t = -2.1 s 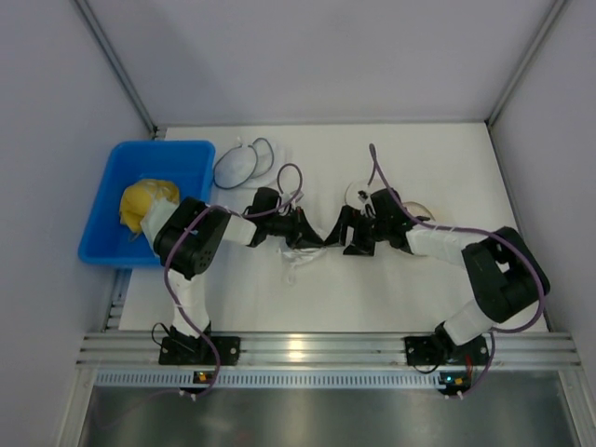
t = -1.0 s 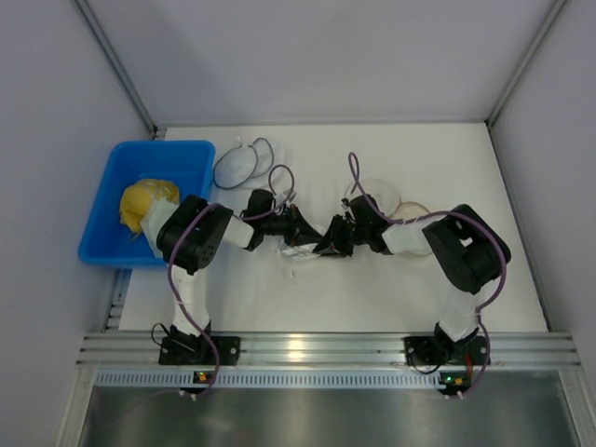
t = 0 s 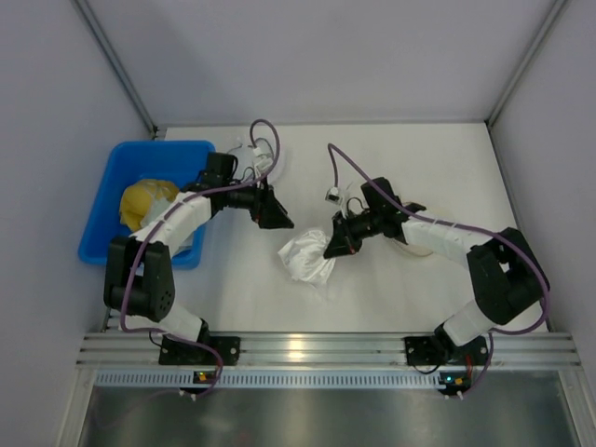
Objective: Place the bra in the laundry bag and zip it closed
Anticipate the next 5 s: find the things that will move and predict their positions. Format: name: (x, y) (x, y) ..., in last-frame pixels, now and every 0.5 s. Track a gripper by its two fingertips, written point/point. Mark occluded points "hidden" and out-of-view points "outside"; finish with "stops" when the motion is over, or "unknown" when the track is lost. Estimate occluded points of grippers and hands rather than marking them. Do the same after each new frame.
white bra: (306, 257) (312, 258) (309, 267) (309, 252) (298, 217) (277, 191) (292, 216) (318, 243) (329, 248) (334, 248) (335, 242)
beige-rimmed mesh laundry bag: (397, 216) (397, 216) (397, 216) (397, 216) (397, 216) (397, 216) (360, 228) (326, 238) (323, 241) (322, 241) (319, 235)
robot's left gripper: (288, 214)/(294, 225) (310, 247)/(311, 262) (315, 260)/(315, 261) (316, 249)/(316, 250) (308, 214)/(308, 214) (275, 183)/(276, 183) (266, 200)/(267, 200) (319, 236)/(319, 235) (348, 251)/(349, 251) (332, 230)/(333, 229) (334, 227)/(335, 226)
robot's right gripper: (324, 255)/(324, 255) (325, 254)/(325, 254) (322, 264)/(322, 264) (340, 238)/(349, 221) (409, 209)/(427, 201) (427, 219)/(430, 218) (373, 220)/(373, 220) (347, 227)/(347, 227) (343, 231)/(343, 231) (340, 240)/(340, 240) (340, 235)/(350, 237)

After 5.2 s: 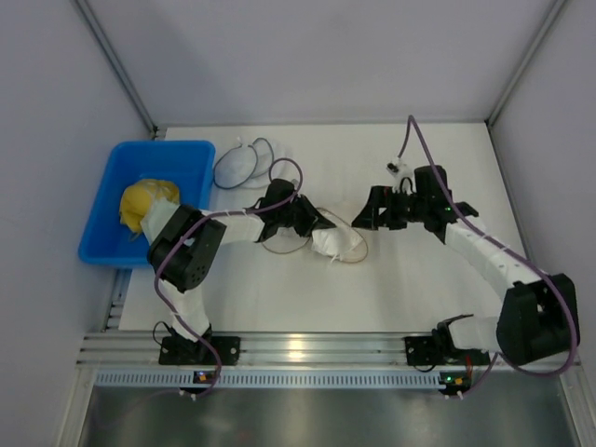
white bra: (335, 240) (334, 232) (332, 229) (329, 227) (329, 236) (330, 237) (331, 237) (331, 237) (334, 236) (335, 227) (335, 228)
beige-rimmed mesh laundry bag: (318, 233) (316, 228) (314, 223) (317, 220) (321, 231) (312, 235) (309, 236) (310, 237) (311, 233) (314, 216) (327, 228)
robot's left gripper: (333, 227)/(334, 226) (333, 217)/(334, 216) (330, 215)/(331, 214) (333, 210)/(334, 209) (332, 234)/(342, 229) (316, 212)/(338, 211) (246, 220)/(266, 214) (248, 233)/(262, 230) (264, 230)/(264, 230) (266, 176)/(266, 176) (294, 193)/(294, 193)
robot's right gripper: (352, 224)/(371, 223) (363, 255)/(370, 255) (358, 240)/(360, 240) (335, 254)/(335, 254) (333, 240)/(333, 240) (342, 253)/(342, 253) (345, 254)/(345, 254) (348, 255)/(348, 255) (350, 256)/(350, 256) (353, 248)/(353, 248) (350, 248)/(350, 248)

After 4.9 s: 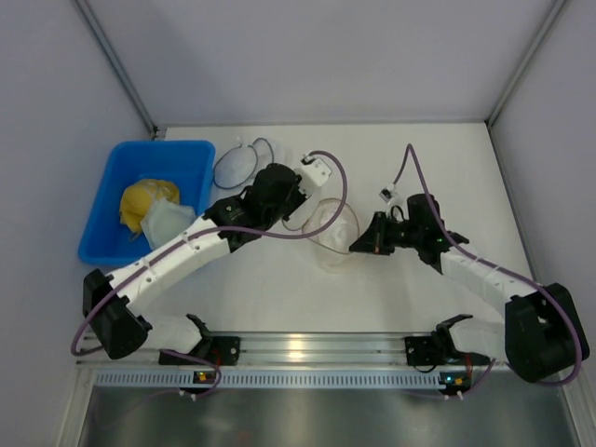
white bra: (335, 228) hidden hidden hidden hidden (350, 223) (350, 223) (342, 226) hidden hidden hidden
beige-rimmed mesh laundry bag: (325, 227) (337, 235) (336, 235) (334, 236) (340, 234) (353, 230) (355, 229) (350, 233) stops
robot's left gripper: (292, 192)/(292, 192) (335, 228)/(335, 228) (353, 237)/(357, 257) (283, 230)/(294, 234) (297, 237)/(304, 238) (336, 198)/(345, 201) (303, 190)/(317, 197) (296, 224)/(309, 232) (320, 244)/(336, 250) (341, 253)/(357, 256) (351, 246)/(365, 245)
robot's right gripper: (350, 247)/(351, 247) (364, 243)/(370, 246) (409, 226)/(416, 230) (390, 190)/(399, 189) (397, 192)/(407, 191) (412, 195)/(422, 194) (388, 209)/(396, 208) (361, 238)/(366, 237) (360, 209)/(375, 204) (419, 180)/(440, 185) (415, 189)/(434, 194)

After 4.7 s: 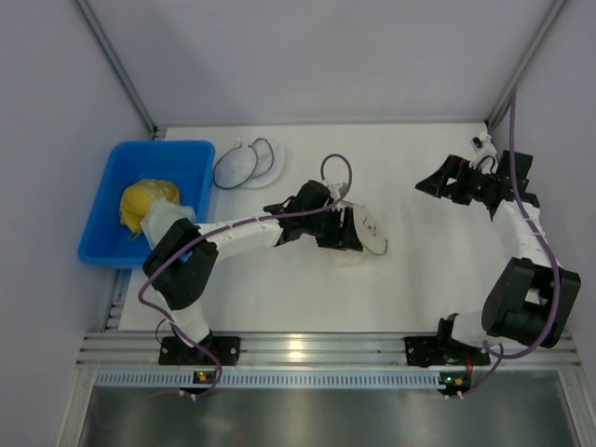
beige-rimmed mesh laundry bag: (352, 234) (352, 234) (352, 234) (354, 229) (356, 220) (351, 217) (351, 217) (351, 216) (347, 221) (341, 224) (337, 227)
robot's left gripper: (347, 248)/(362, 249) (348, 245)/(363, 243) (355, 241)/(366, 239) (358, 242)/(362, 242) (354, 215)/(354, 215) (337, 229)/(337, 228) (333, 224)/(333, 224) (329, 203)/(330, 202) (322, 174)/(327, 196) (371, 250)/(359, 262) (372, 251)/(360, 260)
robot's right gripper: (417, 185)/(437, 191) (415, 190)/(433, 194) (413, 194)/(432, 198) (413, 196)/(431, 200) (408, 202)/(426, 206) (386, 211)/(398, 217) (366, 216)/(371, 218) (366, 216)/(366, 216) (361, 222)/(361, 222) (352, 228)/(352, 229) (349, 234)/(350, 235)

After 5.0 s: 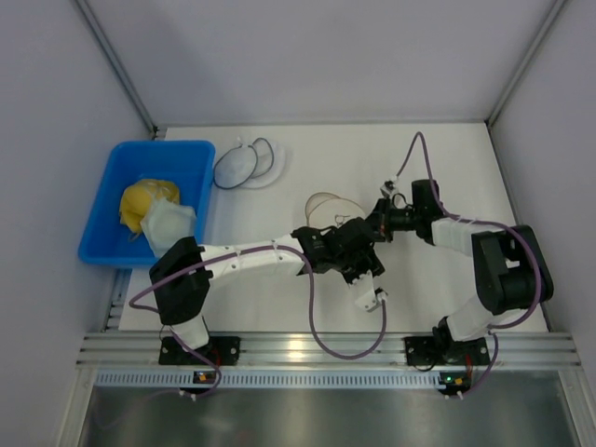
beige-rimmed mesh laundry bag: (337, 227) (333, 229) (332, 231) (321, 237) (326, 239) (326, 239) (322, 237) (323, 239) (323, 243) stops
robot's left gripper: (373, 251)/(360, 260) (365, 251)/(365, 251) (343, 264)/(343, 264) (347, 272)/(347, 272) (358, 258)/(358, 258) (361, 254)/(361, 254) (340, 273)/(340, 273) (353, 266)/(353, 266) (363, 250)/(363, 250) (346, 269)/(346, 269) (342, 282)/(342, 282)
robot's right gripper: (350, 234)/(350, 235) (347, 236)/(347, 237) (346, 231)/(346, 231) (335, 213)/(345, 217) (352, 224)/(362, 226) (347, 241)/(347, 241) (343, 222)/(343, 222) (341, 215)/(353, 215) (345, 239)/(353, 240) (343, 232)/(343, 232) (339, 229)/(348, 229)

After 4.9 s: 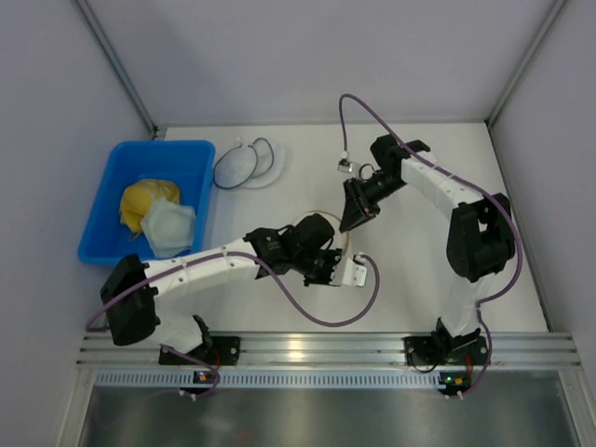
beige-rimmed mesh laundry bag: (319, 244) (328, 249) (320, 256) (313, 261) (316, 260) (315, 260) (318, 258) (320, 256) (318, 254) stops
robot's left gripper: (337, 280)/(337, 280) (364, 262)/(364, 262) (362, 260)/(362, 260) (338, 285)/(338, 285) (358, 268)/(358, 268) (345, 282)/(345, 282) (338, 293)/(338, 293) (355, 264)/(355, 264) (355, 263)/(355, 263) (343, 275)/(343, 275) (339, 272)/(338, 280)
robot's right gripper: (341, 231)/(343, 231) (356, 240)/(368, 240) (351, 246)/(351, 246) (344, 229)/(347, 229) (337, 249)/(344, 249) (337, 239)/(337, 239) (332, 227)/(341, 227) (346, 236)/(359, 238) (343, 249)/(343, 249) (344, 239)/(344, 239) (347, 236)/(347, 236)

